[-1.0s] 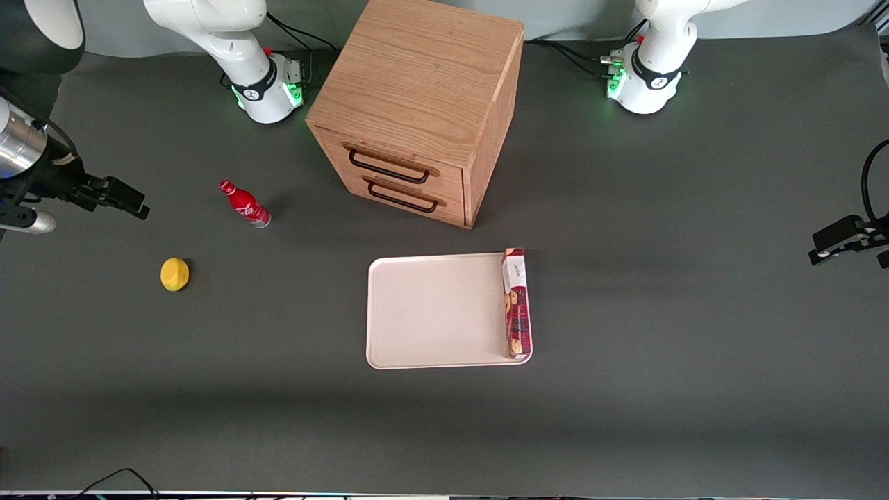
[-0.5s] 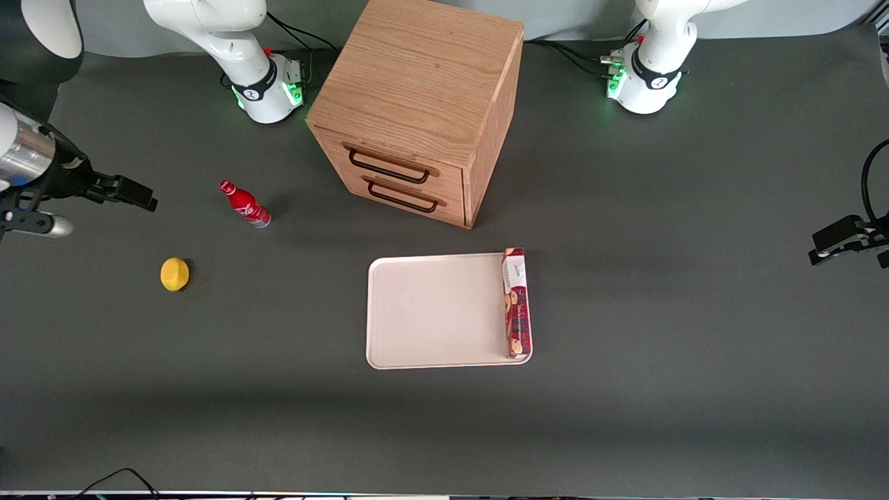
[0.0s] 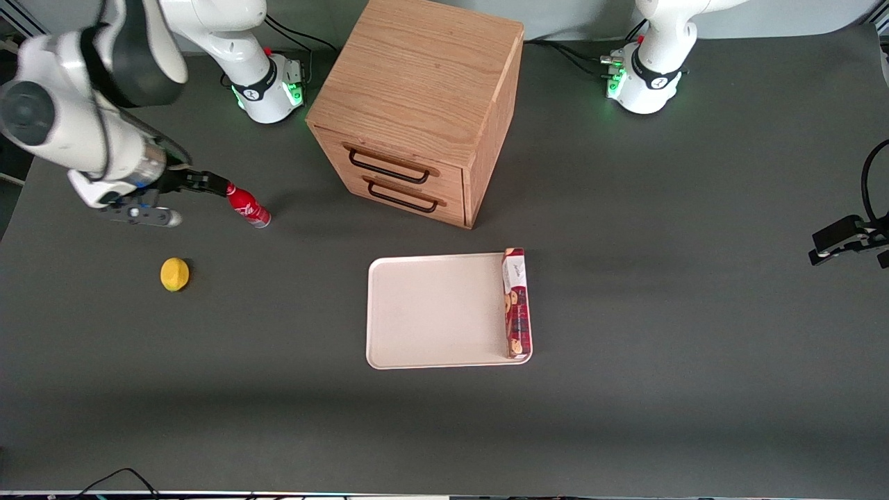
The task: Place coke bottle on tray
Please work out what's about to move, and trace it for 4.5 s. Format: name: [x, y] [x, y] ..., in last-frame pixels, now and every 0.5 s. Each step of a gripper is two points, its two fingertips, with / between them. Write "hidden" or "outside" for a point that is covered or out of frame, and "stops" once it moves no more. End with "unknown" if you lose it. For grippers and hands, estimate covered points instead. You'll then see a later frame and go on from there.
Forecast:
red coke bottle: [246, 204] [246, 204] [249, 205] [250, 205] [219, 215] [247, 247] [342, 287] [382, 300] stops
gripper: [193, 189]/[234, 194] [222, 192]/[258, 197] [230, 191]/[254, 194] [235, 190]/[248, 191] [179, 187]/[196, 187] [220, 228]/[239, 227] [336, 276]/[352, 278] [368, 290]/[383, 293] [360, 294]/[388, 300] [219, 246]/[272, 257]

